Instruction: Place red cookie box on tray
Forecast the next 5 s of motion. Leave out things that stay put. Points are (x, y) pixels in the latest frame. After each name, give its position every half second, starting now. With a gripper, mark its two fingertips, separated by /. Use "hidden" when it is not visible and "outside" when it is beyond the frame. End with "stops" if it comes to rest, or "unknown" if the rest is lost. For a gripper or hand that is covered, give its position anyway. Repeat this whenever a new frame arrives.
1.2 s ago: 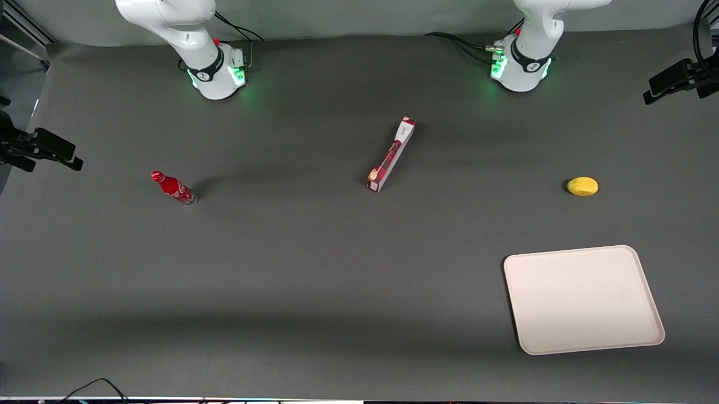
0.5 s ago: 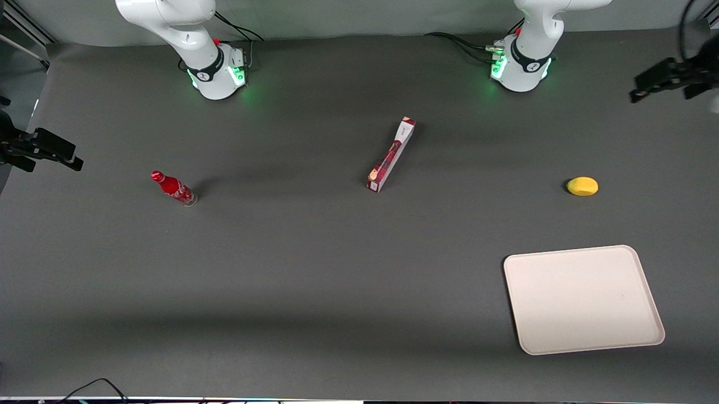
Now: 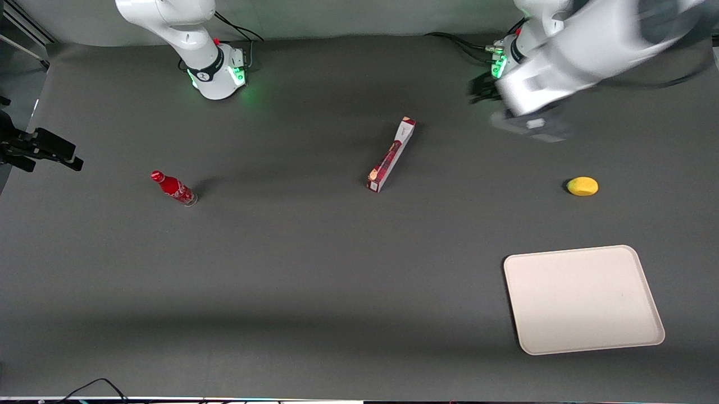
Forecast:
red cookie box: (391, 155) (391, 155) (391, 155) (391, 155) (392, 157) (394, 165) (416, 167) (519, 175) (636, 202) (683, 246) (661, 287)
gripper: (474, 100)/(513, 110) (388, 122)/(419, 130) (391, 137)/(419, 144) (385, 137)/(411, 142) (392, 143)/(401, 143) (394, 152)/(398, 151) (400, 147)/(404, 145) (502, 159)/(507, 156) (645, 178)/(651, 176) (695, 237)/(701, 236) (650, 274)/(655, 274)

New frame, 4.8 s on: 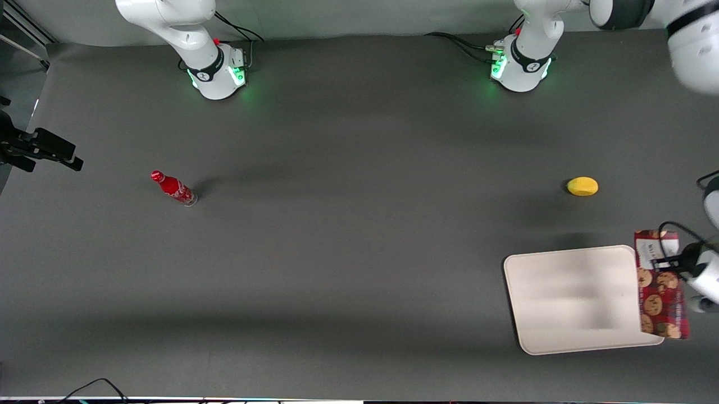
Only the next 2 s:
red cookie box: (662, 284) (660, 293) (655, 292) (650, 291) (645, 291)
gripper: (656, 267)/(661, 266) (653, 278)/(657, 277) (640, 280)/(655, 278) (659, 268)/(697, 263) (691, 183)/outside

